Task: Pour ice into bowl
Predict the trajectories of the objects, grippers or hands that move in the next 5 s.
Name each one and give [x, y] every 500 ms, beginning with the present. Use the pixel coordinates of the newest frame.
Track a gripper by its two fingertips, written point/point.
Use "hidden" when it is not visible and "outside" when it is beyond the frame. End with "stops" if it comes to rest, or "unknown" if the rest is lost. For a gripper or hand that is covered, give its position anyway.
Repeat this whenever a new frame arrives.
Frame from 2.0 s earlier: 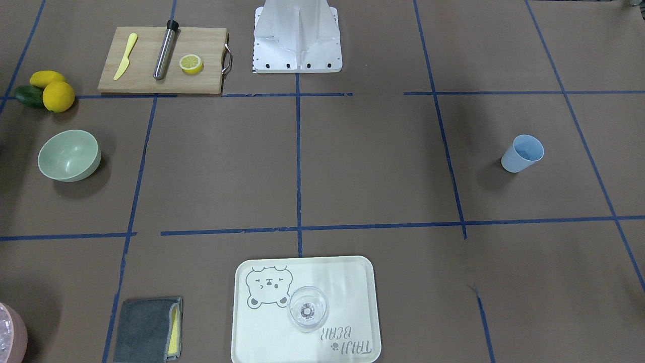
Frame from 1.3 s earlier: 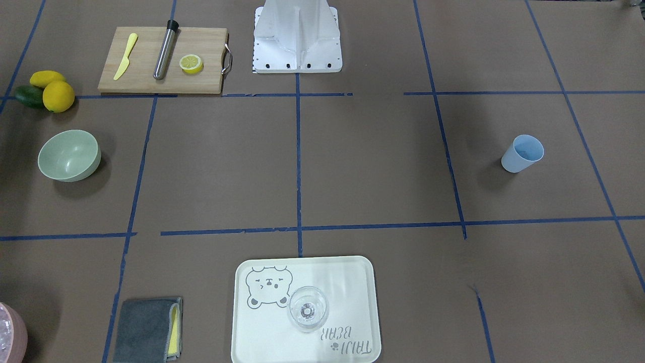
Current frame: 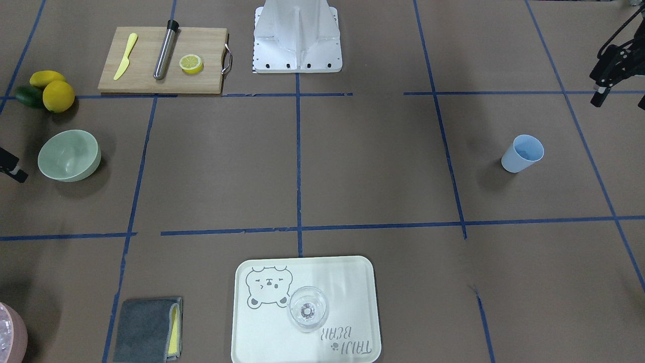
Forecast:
pale green bowl: [70, 155] [70, 155] [70, 155] [71, 153] [73, 146] [99, 152] [184, 150] [257, 142] [315, 131] [339, 137] [359, 144]
robot's left gripper: [644, 109]/[598, 105] [616, 105]/[576, 102] [612, 107]/[571, 104] [604, 109]/[563, 106] [567, 112]/[530, 110] [540, 114]/[508, 115] [536, 121]/[505, 123] [526, 131]/[496, 133] [523, 137]/[492, 140] [541, 142]/[509, 147] [546, 149]/[515, 154]
robot's right gripper: [22, 180]/outside [47, 158]/[16, 161] [62, 159]/[31, 162] [55, 161]/[46, 162] [56, 154]/[54, 154] [75, 158]/[73, 158] [164, 160]/[162, 160] [248, 143]/[246, 143] [292, 134]/[290, 134] [320, 146]/[318, 146] [334, 149]/[332, 149]

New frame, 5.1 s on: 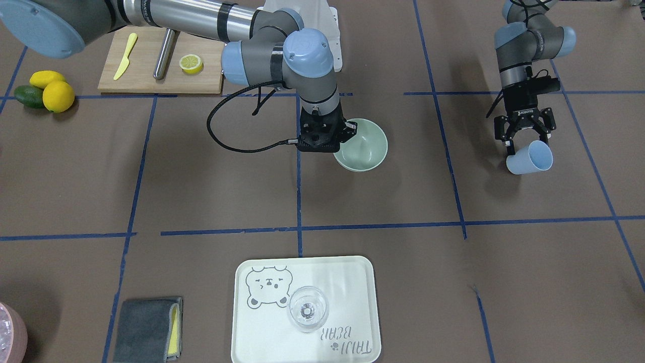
light blue cup: [530, 157] [529, 158] [528, 158] [527, 158] [528, 158] [534, 160] [535, 160] [520, 154] [499, 149] [470, 143] [443, 138]
ice cubes: hidden hidden hidden hidden hidden hidden [535, 161] [521, 155] [500, 150] [470, 145] [455, 142]
robot's left gripper: [545, 150]/[514, 155] [542, 153]/[510, 159] [542, 156]/[511, 162] [543, 160]/[511, 166] [541, 166]/[510, 172] [543, 172]/[518, 176] [550, 173]/[521, 175] [533, 168]/[503, 167] [520, 168]/[488, 168] [489, 163]/[458, 164] [458, 147]/[430, 150]
robot's right gripper: [334, 149]/[332, 149] [336, 147]/[334, 147] [336, 146]/[334, 146] [336, 146]/[334, 146] [336, 145]/[334, 145] [340, 145]/[338, 145] [345, 153]/[338, 153] [361, 156]/[331, 157] [345, 153]/[310, 155] [299, 156]/[265, 157] [290, 158]/[256, 158]

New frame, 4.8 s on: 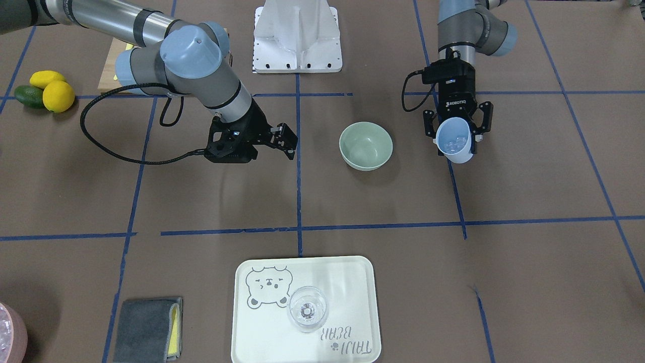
light blue cup: [455, 140] [430, 136] [406, 131] [401, 130] [405, 130] [407, 130] [404, 121] [400, 110] [396, 99] [424, 105] [454, 112]
ice cubes: [455, 142] hidden hidden hidden hidden [365, 148] stops
robot's left gripper: [473, 155]/[444, 157] [443, 143]/[417, 146] [419, 140]/[400, 147] [406, 137]/[399, 145] [412, 138]/[414, 144] [410, 136]/[416, 141] [409, 135]/[415, 140] [415, 121]/[415, 127] [410, 109]/[399, 115] [417, 119]/[396, 121] [459, 131]/[431, 130]

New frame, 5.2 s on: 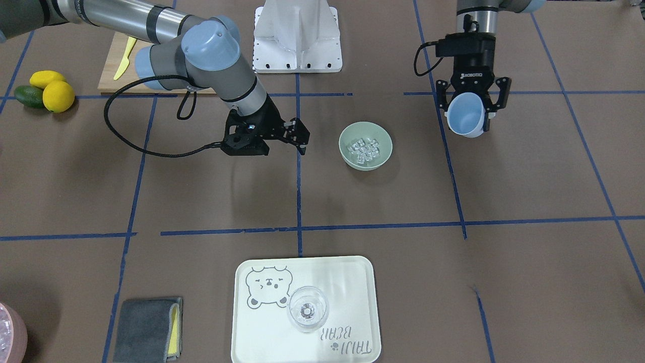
pale green bowl: [366, 146] [366, 146] [366, 146] [367, 146] [368, 146] [365, 146] [354, 144] [342, 143] [304, 147] [270, 150] [241, 154]
light blue cup: [467, 115] [493, 123] [515, 130] [523, 137] [530, 145] [538, 151] [545, 154] [552, 157] [547, 157] [542, 157] [539, 157]
ice cubes: [364, 150] [364, 150] [364, 151] [366, 152] [367, 153] [364, 153] [355, 153] [343, 152] [309, 156] [276, 159] [247, 162]
robot's left gripper: [484, 132]/[454, 131] [517, 139]/[487, 137] [525, 145]/[496, 143] [528, 150]/[501, 148] [536, 158]/[510, 157] [545, 162]/[520, 161] [567, 166]/[542, 168] [560, 169]/[537, 171] [551, 170]/[528, 172] [554, 167]/[525, 170] [559, 158]/[524, 160]
robot's right gripper: [303, 153]/[269, 154] [334, 145]/[300, 147] [360, 145]/[327, 145] [358, 150]/[333, 149] [345, 151]/[344, 151] [346, 149]/[344, 149] [345, 148]/[343, 148] [315, 149]/[313, 149] [272, 153]/[270, 153] [250, 156]/[248, 156] [215, 160]/[213, 160]

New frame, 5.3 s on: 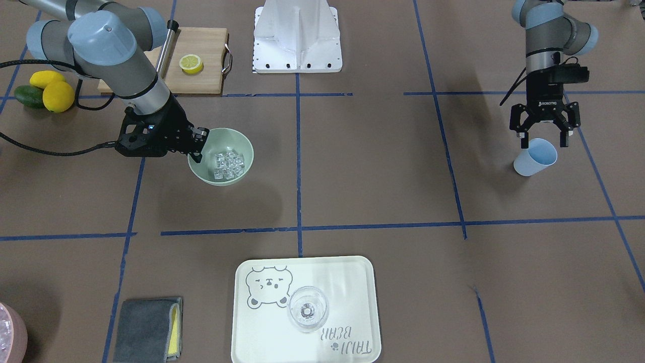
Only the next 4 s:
pale green bowl: [221, 156] [165, 158] [110, 159] [73, 167] [59, 173] stops
ice cubes: [228, 164] [175, 165] [121, 166] [87, 172] [74, 177] stops
robot's left gripper: [563, 148]/[526, 149] [592, 148]/[547, 147] [639, 155]/[588, 150] outside/[602, 150] outside/[617, 152] outside/[644, 155] outside outside outside
robot's right gripper: [198, 161]/[196, 161] [143, 154]/[142, 154] [87, 160]/[85, 160] [49, 171]/[47, 171] [12, 171]/outside outside outside outside outside

